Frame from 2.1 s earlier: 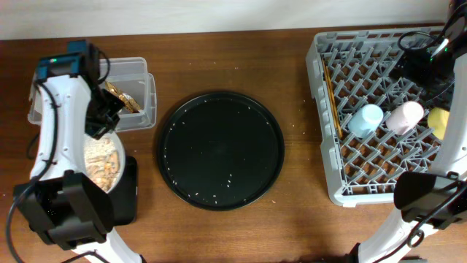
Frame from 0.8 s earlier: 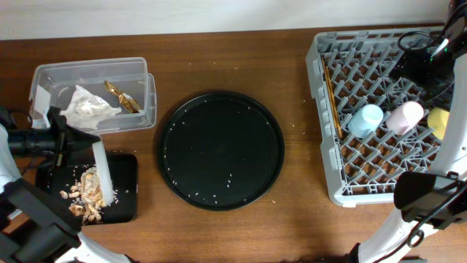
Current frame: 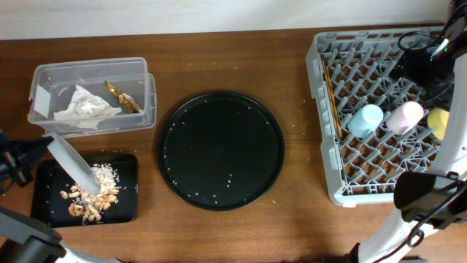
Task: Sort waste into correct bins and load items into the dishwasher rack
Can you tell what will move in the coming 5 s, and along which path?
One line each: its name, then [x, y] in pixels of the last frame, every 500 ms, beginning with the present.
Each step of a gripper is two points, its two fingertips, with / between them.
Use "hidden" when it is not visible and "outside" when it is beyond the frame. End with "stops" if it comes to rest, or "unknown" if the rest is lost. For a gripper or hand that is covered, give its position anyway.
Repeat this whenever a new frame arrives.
pale grey plate: [72, 164] [152, 163] [218, 155] [231, 153] [231, 153] [231, 153] [240, 137] [275, 89] [315, 70] [344, 57] [342, 58]
robot's left gripper: [53, 139]/[53, 139] [137, 140]/[137, 140] [258, 137]/[258, 137] [140, 122]/[178, 106] [53, 162]/[84, 129] stops
robot's right gripper: [394, 81]/[433, 103] [395, 81]/[433, 103] [394, 81]/[433, 103] [394, 81]/[433, 103] [364, 71]/[394, 96] [249, 146]/[272, 142] [257, 152]/[258, 152] [357, 69]/[357, 69] [382, 45]/[382, 45] [376, 42]/[376, 42] [321, 42]/[362, 35]

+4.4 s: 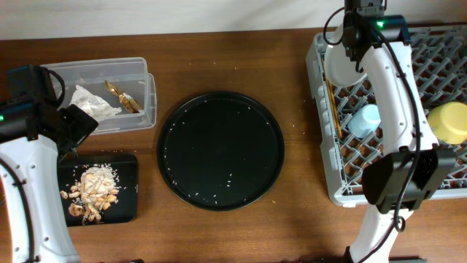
robot's left gripper: [53, 163]/[84, 129] [53, 163]/[84, 129] [53, 163]/[84, 129] [53, 163]/[84, 130] [53, 163]/[84, 130] [53, 163]/[84, 130] [53, 163]/[84, 130] [53, 163]/[84, 130] [62, 179]/[94, 145] [101, 197]/[135, 174] [122, 181]/[156, 172]
robot's right gripper: [378, 40]/[378, 40] [328, 48]/[355, 40] [342, 97]/[393, 102] [323, 173]/[367, 176] [315, 154]/[352, 155] [324, 158]/[360, 148] [331, 159]/[369, 156] stops

